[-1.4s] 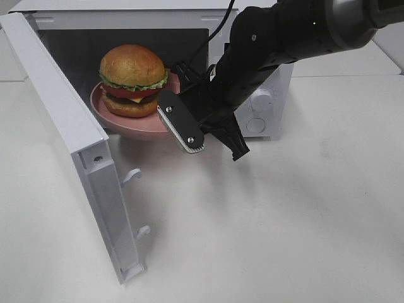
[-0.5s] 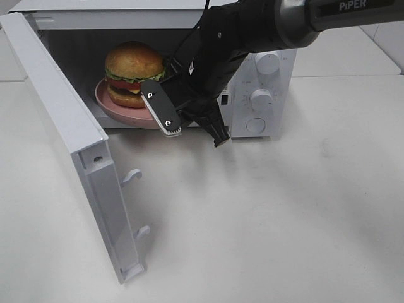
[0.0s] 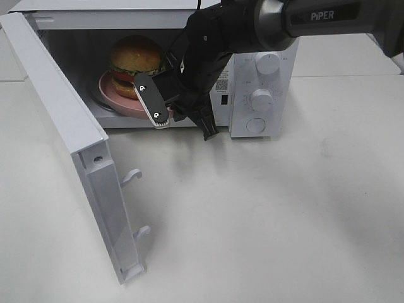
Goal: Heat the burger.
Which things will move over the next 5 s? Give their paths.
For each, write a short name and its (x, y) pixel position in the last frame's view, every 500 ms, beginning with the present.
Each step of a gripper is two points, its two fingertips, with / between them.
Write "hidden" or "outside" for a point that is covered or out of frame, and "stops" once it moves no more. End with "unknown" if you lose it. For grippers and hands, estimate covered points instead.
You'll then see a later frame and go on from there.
pink plate: (148, 90) (146, 87) (143, 83) (142, 81) stops
burger: (138, 68) (135, 65) (132, 62) (130, 60) stops
right gripper: (175, 96)/(178, 104) (171, 93)/(174, 101) (167, 90)/(171, 98) (165, 89)/(168, 98) (166, 85)/(172, 111) (173, 78)/(183, 120) (187, 73)/(199, 123) (219, 80)/(222, 133) (253, 86)/(247, 143) (325, 72)/(299, 150) (386, 66)/(360, 150)

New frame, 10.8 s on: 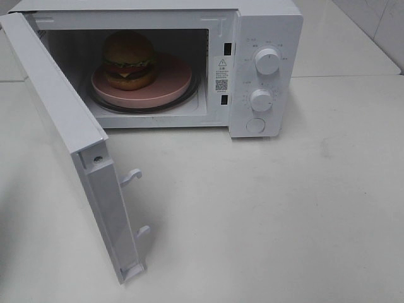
white microwave door: (73, 138) (73, 138) (76, 137) (89, 128) (112, 107) (124, 87) (126, 79) stops
left gripper: outside outside outside (51, 101)/(55, 105) (97, 100)/(102, 103) (140, 82)/(146, 84) (165, 69)/(170, 71) (170, 81)/(175, 83) (175, 92)/(180, 95) (176, 105)/(182, 108) (145, 114)/(151, 118)

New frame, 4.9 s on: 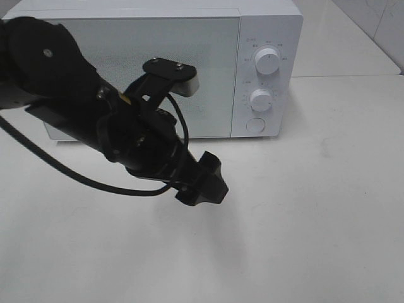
left gripper: (167, 117)/(173, 121) (84, 106)/(90, 109) (29, 99)/(35, 102) outside outside outside outside outside outside outside outside

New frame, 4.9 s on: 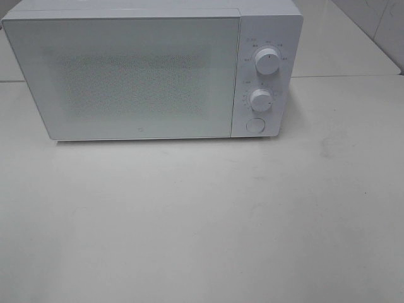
right gripper: outside outside outside (398, 61)/(403, 60) (373, 52)/(403, 51) (349, 63)/(402, 63) (315, 86)/(369, 88) (281, 105)/(330, 109) (258, 101)/(304, 102) (240, 101)/(286, 101) (235, 100)/(282, 100)

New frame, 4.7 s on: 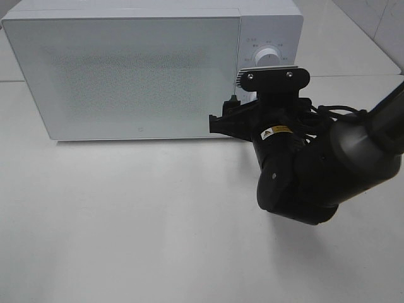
right gripper: (234, 102)/(282, 102) (236, 99)/(282, 99) (238, 96)/(282, 97) (241, 101)/(280, 102) (247, 101)/(275, 101) (250, 99)/(271, 102) (250, 98)/(271, 103) (253, 94)/(269, 106) (258, 90)/(264, 110) (262, 90)/(259, 111) (264, 90)/(257, 110)

